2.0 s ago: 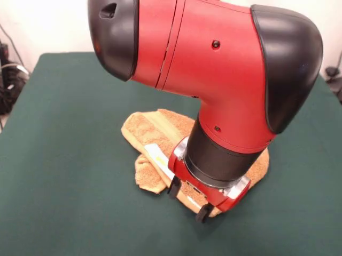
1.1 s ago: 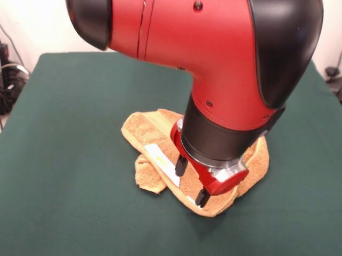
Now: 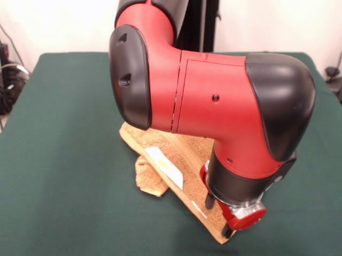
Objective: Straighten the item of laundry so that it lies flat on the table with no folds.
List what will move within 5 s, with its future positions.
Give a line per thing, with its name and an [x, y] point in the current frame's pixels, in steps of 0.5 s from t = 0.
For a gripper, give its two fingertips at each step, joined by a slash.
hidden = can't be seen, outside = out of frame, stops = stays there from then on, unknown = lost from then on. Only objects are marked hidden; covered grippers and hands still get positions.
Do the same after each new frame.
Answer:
robot gripper: [208, 207]/[226, 236] [210, 209]/[227, 238] [209, 210]/[226, 240] [186, 193]/[201, 225] [192, 192]/[209, 224] [211, 199]/[229, 231] [219, 221]/[238, 252] [216, 224]/[232, 255] [217, 224]/[232, 255] [218, 218]/[225, 232] [213, 207]/[219, 217]

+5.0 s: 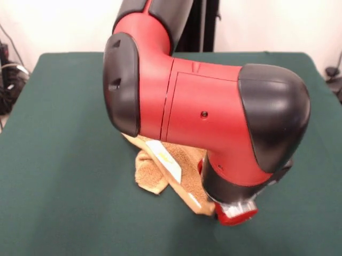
orange towel: [196, 158] [194, 149] [192, 145] [192, 138] [199, 103] [214, 94] [223, 69] [227, 47] [222, 35] [222, 13] [224, 5]
robot gripper: [213, 207]/[219, 217] [198, 161]/[205, 172] [197, 126]/[204, 142] [202, 107]/[210, 122] [218, 31]/[226, 44] [233, 5]/[241, 7] [240, 0]/[247, 0] [239, 0]/[246, 0] outside outside outside

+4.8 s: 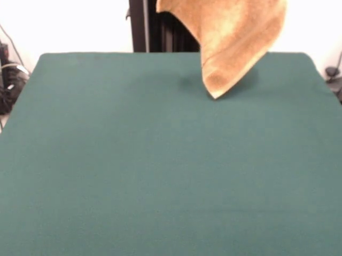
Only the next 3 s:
orange towel: [230, 4] [215, 6] [198, 15] [188, 52] [188, 73] [181, 95] [166, 126]
robot gripper: outside outside outside [152, 0]/[157, 10] [146, 22]/[150, 32] [125, 57]/[128, 69] [100, 106]/[107, 122]

